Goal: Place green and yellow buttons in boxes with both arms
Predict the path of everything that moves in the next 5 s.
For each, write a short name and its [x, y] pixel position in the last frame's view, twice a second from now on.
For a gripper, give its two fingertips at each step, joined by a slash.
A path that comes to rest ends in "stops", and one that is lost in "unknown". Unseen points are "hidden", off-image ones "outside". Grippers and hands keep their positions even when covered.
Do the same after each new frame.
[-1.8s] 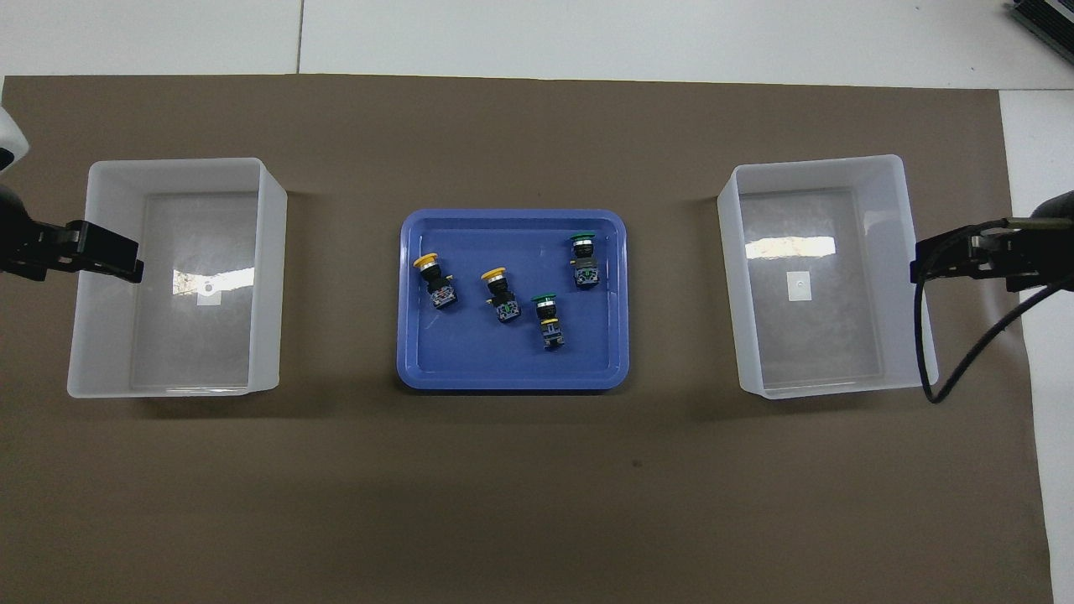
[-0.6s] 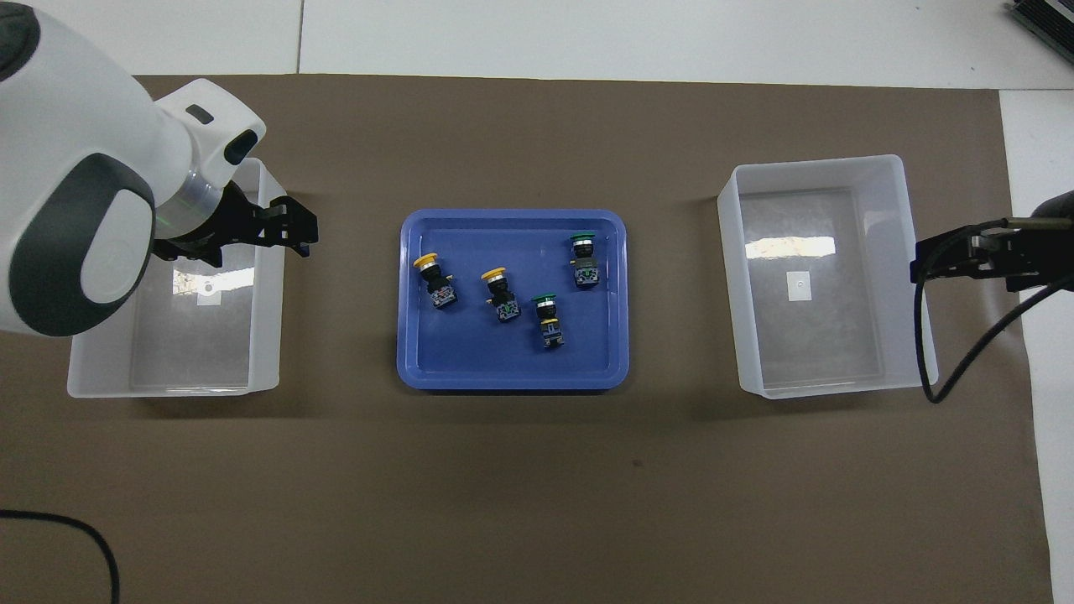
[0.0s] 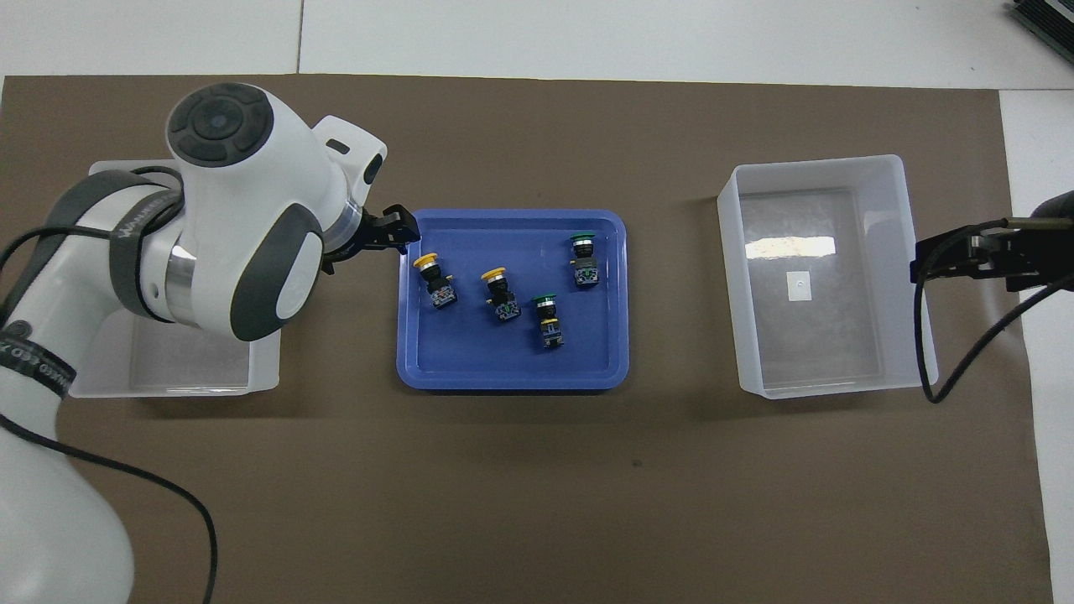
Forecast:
yellow push button: [435, 280] [435, 280] [435, 280] hidden hidden hidden hidden hidden hidden [285, 200] [207, 197]
green push button: [584, 260] [584, 260] [584, 260] [584, 260] [584, 260] [584, 260] [584, 260] [584, 260] [584, 260] [584, 258] [608, 243]
robot's left gripper: [389, 243]/[322, 262] [452, 250]/[393, 271] [460, 266]/[406, 289] [472, 275]/[420, 301] [466, 283]/[425, 305] [455, 286]/[433, 298] [454, 284]/[432, 296] [455, 268]/[431, 281] [403, 224]/[378, 237] [284, 206]/[256, 216] [214, 212]/[185, 216]
robot's right gripper: [1010, 278]/[920, 271] [1009, 278]/[920, 271] [1008, 278]/[919, 271] [1008, 278]/[919, 271] [1005, 278]/[916, 271] [917, 252]/[834, 253] [791, 235]/[718, 240] [681, 231]/[617, 237] [630, 236]/[572, 244] [599, 247]/[565, 253] [613, 225]/[588, 228]

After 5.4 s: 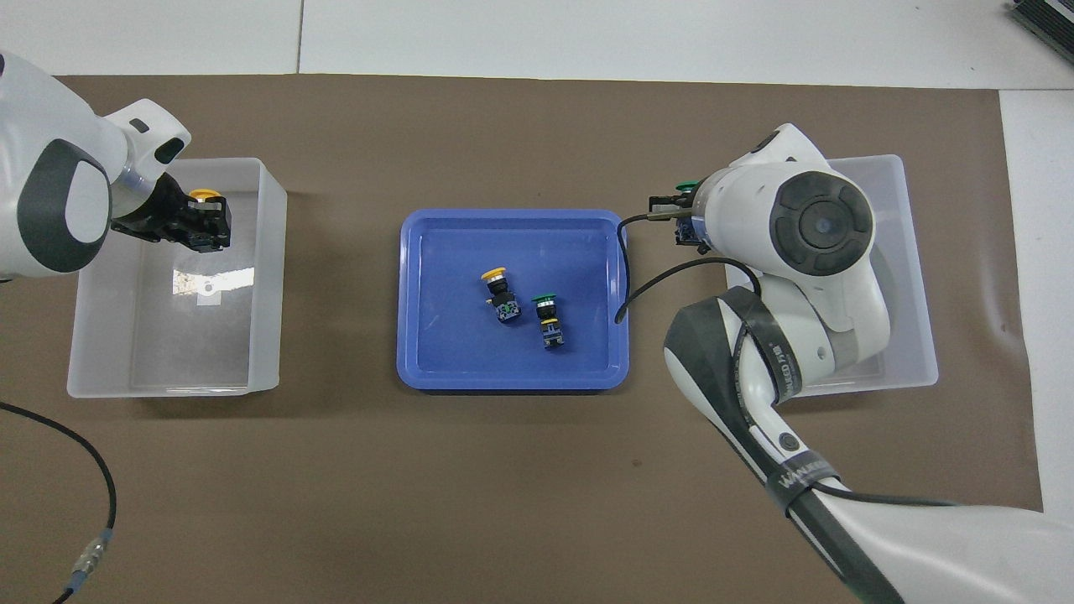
yellow push button: [208, 220] [223, 245] [220, 253] [220, 256] [220, 258] [220, 258] [220, 258] hidden [220, 258] stops
green push button: [691, 215] [795, 215] [847, 230] [831, 233] [816, 235] [817, 235] [817, 235] hidden [817, 235] stops
robot's left gripper: [222, 237]/[194, 240] [237, 261]/[210, 264] [231, 268]/[205, 271] [231, 263]/[195, 267] [213, 237]/[174, 241] [299, 228]/[254, 231] [425, 226]/[360, 234] [490, 237]/[431, 252] [514, 241]/[459, 260] [519, 255]/[466, 275] [519, 263]/[476, 280]
robot's right gripper: [704, 202]/[677, 203] [805, 202]/[778, 205] [859, 212]/[833, 216] [832, 213]/[808, 216] [844, 214]/[802, 219] [866, 205]/[815, 212] [807, 230]/[742, 241] [701, 244]/[638, 259] [633, 275]/[573, 296] [594, 286]/[537, 309] [585, 300]/[534, 324]

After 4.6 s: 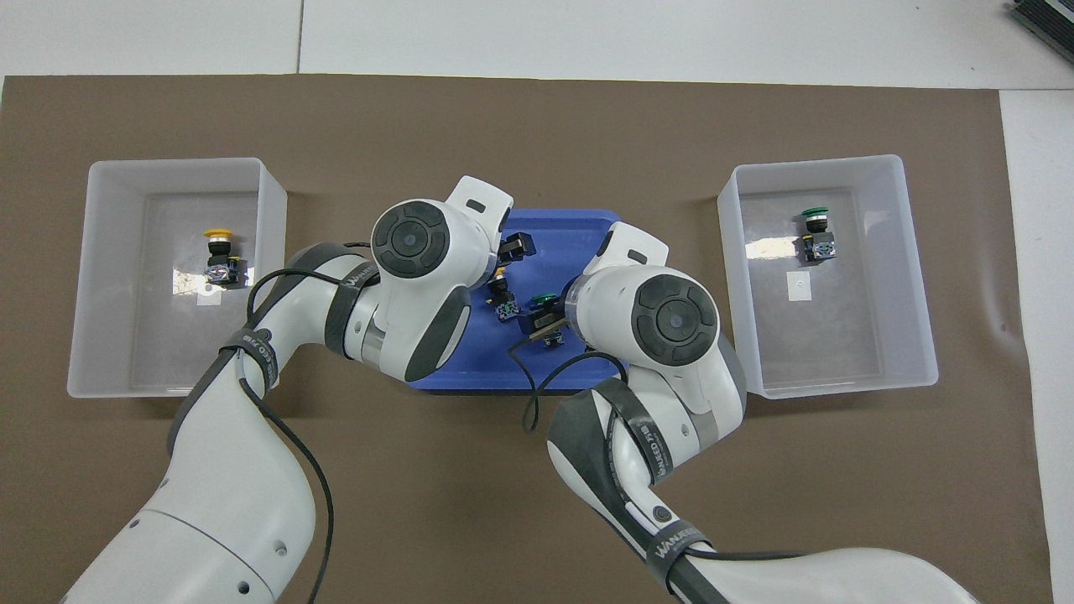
yellow push button: [500, 294] [500, 294] [498, 292] [472, 254] [391, 221] [247, 207] [121, 212] [154, 246] [168, 252] [175, 255] [180, 257]
green push button: [549, 322] [549, 322] [574, 296] [695, 248] [794, 233] [793, 240] [775, 240] stops
robot's left gripper: [524, 259]/[471, 279] [513, 264]/[480, 277] [506, 263]/[484, 272] [484, 229]/[460, 240] [401, 193]/[376, 204] [230, 177]/[201, 185] [140, 178]/[109, 182] [167, 216]/[140, 219] [184, 229]/[157, 232] [187, 227]/[146, 230] [162, 207]/[115, 210]
robot's right gripper: [592, 287]/[536, 309] [584, 301]/[536, 326] [586, 290]/[568, 298] [705, 237]/[683, 243] [807, 228]/[785, 232] [805, 233]/[785, 237] [784, 233]/[764, 237] [812, 217]/[758, 224] [893, 233]/[820, 241] [1004, 243]/[920, 240] [1012, 277]/[927, 274]

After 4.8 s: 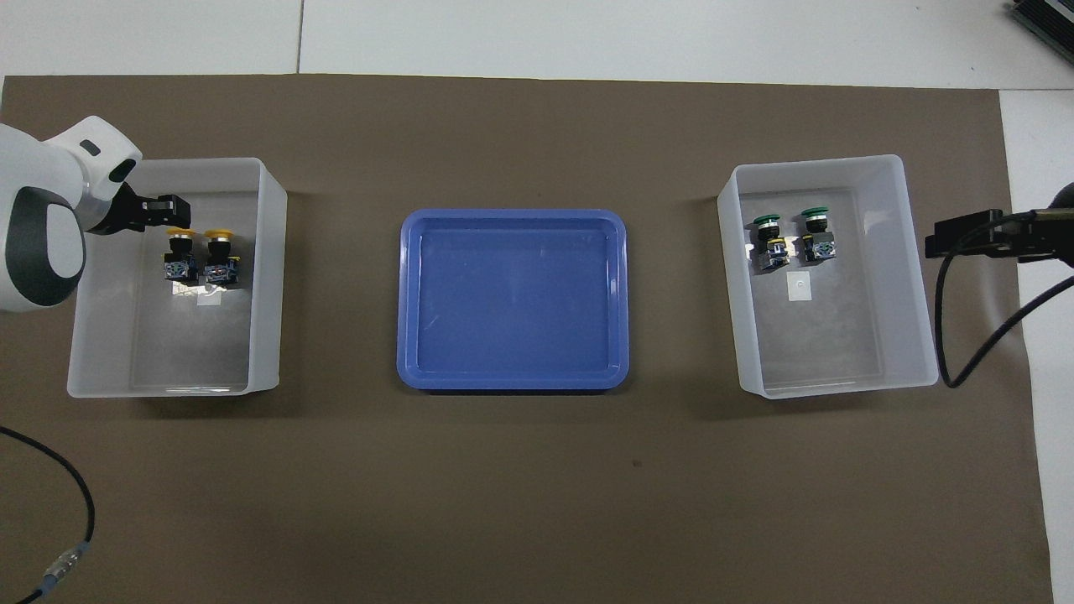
robot's left gripper: [172, 212]/[128, 215] [162, 204]/[111, 204] [179, 212]/[126, 209] [188, 213]/[132, 209] [181, 228]/[122, 223] [173, 256]/[110, 251] [172, 259]/[95, 252] [173, 243]/[83, 236] [172, 230]/[81, 223] stops

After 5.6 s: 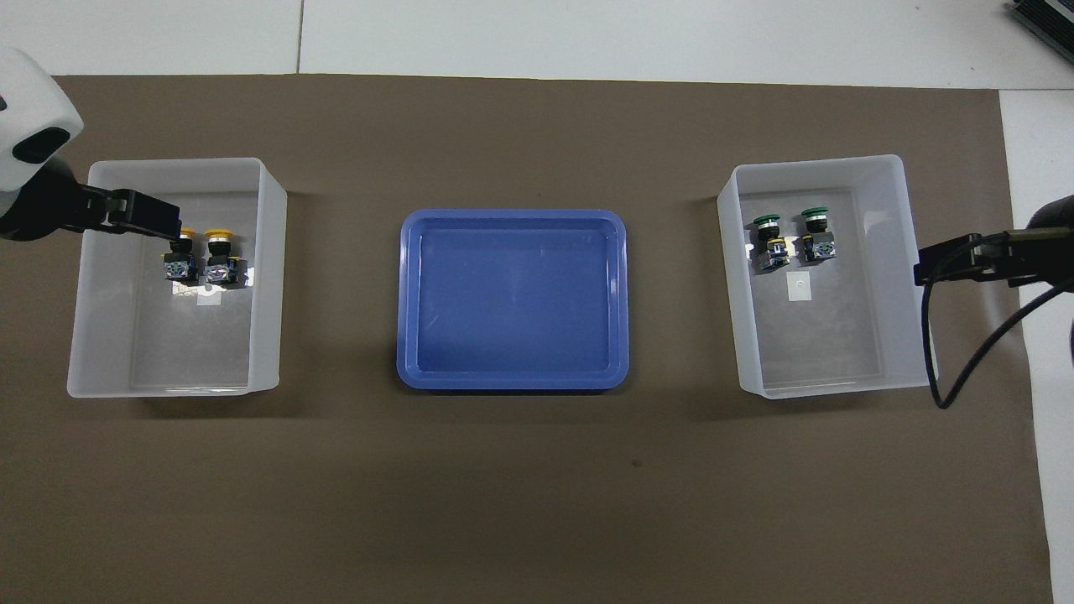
robot's left gripper: [170, 228]/[79, 221] [170, 228]/[80, 221] [170, 226]/[79, 218] [170, 223]/[79, 216] [170, 222]/[80, 217] [171, 219]/[79, 221] [169, 212]/[79, 214] [169, 210]/[79, 212] [170, 212]/[80, 215] [180, 213]/[91, 214] [164, 207]/[73, 210]

